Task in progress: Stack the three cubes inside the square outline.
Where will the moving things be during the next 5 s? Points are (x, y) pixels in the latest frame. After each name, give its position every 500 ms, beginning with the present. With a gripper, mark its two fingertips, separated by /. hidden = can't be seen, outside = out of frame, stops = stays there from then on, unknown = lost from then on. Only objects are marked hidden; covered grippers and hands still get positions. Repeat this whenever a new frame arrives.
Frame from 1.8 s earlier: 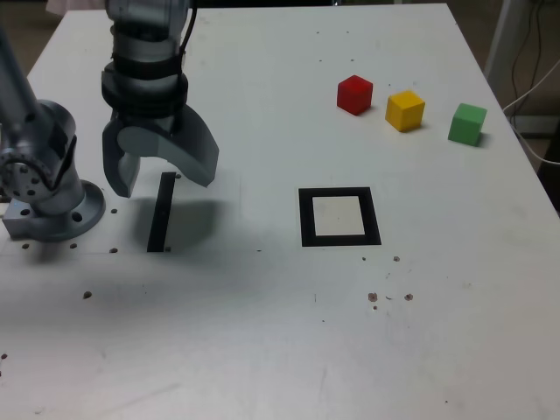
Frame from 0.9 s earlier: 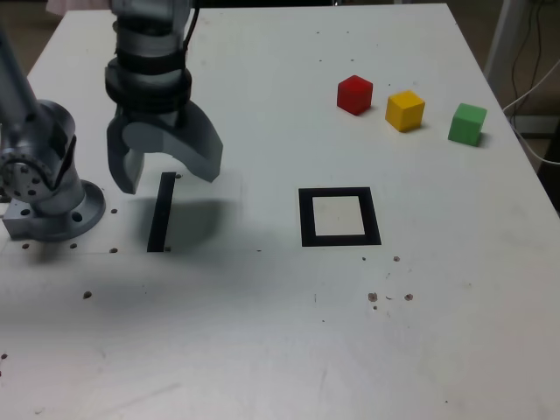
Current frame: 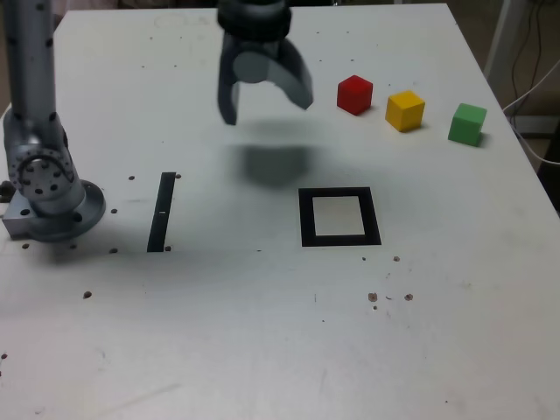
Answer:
red cube: (354, 94) (354, 94) (354, 94) (354, 94) (354, 94) (348, 94) (342, 94) (338, 95) (335, 103) (326, 130) (325, 171)
gripper: (303, 127)/(235, 117) (343, 105)/(279, 91) (367, 98)/(309, 79) (377, 107)/(324, 85) (374, 116)/(324, 93) (363, 115)/(328, 97) (345, 108)/(330, 100) (344, 109)/(330, 102) (342, 112)/(325, 107) (330, 141)/(312, 137) (331, 187)/(311, 183)

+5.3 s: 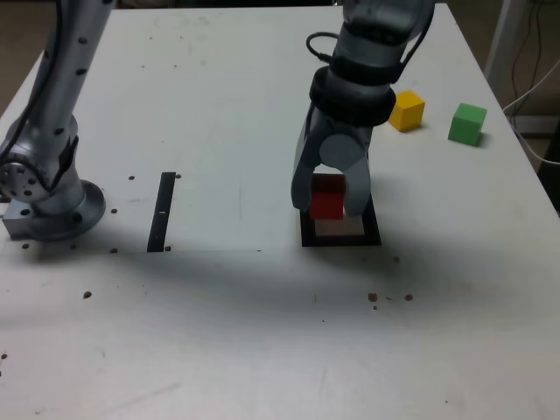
yellow cube: (405, 111) (405, 111) (405, 111) (405, 111) (405, 111) (405, 111) (405, 111) (405, 111) (404, 111) (399, 112) (391, 108)
gripper: (332, 209)/(312, 204) (338, 217)/(318, 212) (384, 224)/(312, 205) (379, 200)/(306, 184) (389, 153)/(317, 138) (419, 137)/(351, 126) (443, 121)/(378, 116) (435, 122)/(377, 119) (417, 126)/(383, 125) (397, 125)/(383, 124) (394, 127)/(380, 126)

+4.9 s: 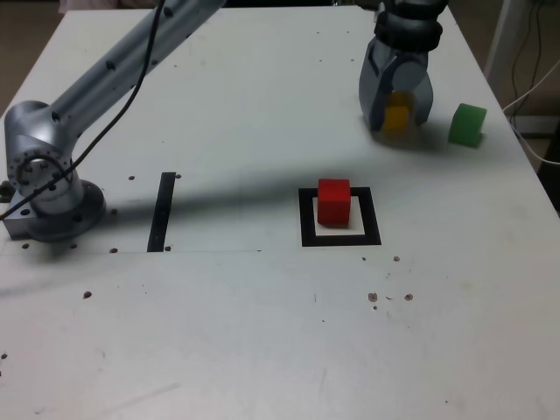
yellow cube: (394, 112) (385, 95) (350, 102) (335, 138) (329, 165) (333, 173) stops
gripper: (396, 127)/(382, 126) (389, 113)/(373, 111) (354, 123)/(336, 121) (334, 159)/(315, 156) (335, 186)/(317, 183) (383, 201)/(320, 189) (391, 202)/(313, 187) (385, 142)/(309, 130) (430, 129)/(358, 112) (500, 140)/(427, 128) (518, 134)/(445, 126)

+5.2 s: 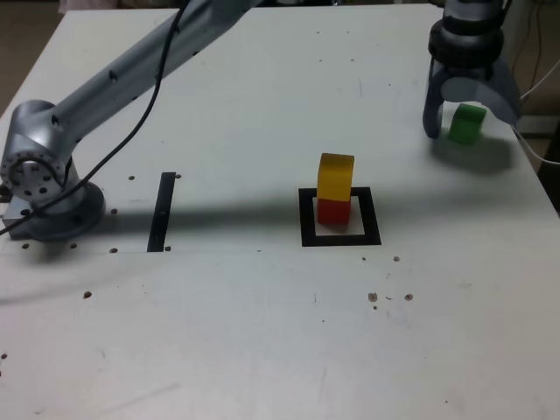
green cube: (467, 124) (467, 124) (466, 125) (458, 125) (456, 111) (418, 91) (361, 101) (339, 120) (334, 142) (336, 151) (337, 152)
gripper: (515, 135)/(444, 128) (496, 144)/(447, 139) (472, 142)/(451, 139) (471, 142)/(451, 140) (472, 128)/(453, 126) (433, 112)/(412, 109) (378, 119)/(355, 116) (353, 139)/(330, 136) (346, 162)/(324, 159) (399, 181)/(314, 167) (400, 165)/(314, 153)

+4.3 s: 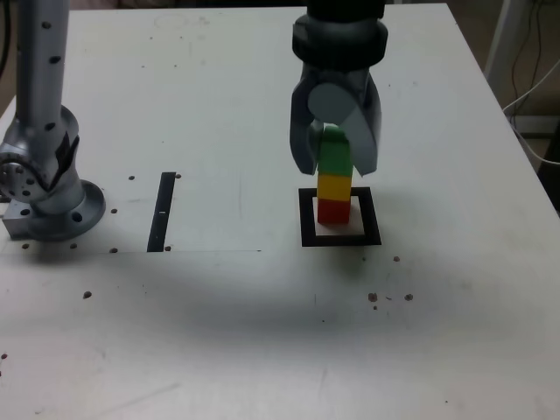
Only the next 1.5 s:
gripper: (399, 176)/(319, 163) (400, 181)/(314, 166) (374, 141)/(287, 134) (296, 157)/(214, 150)

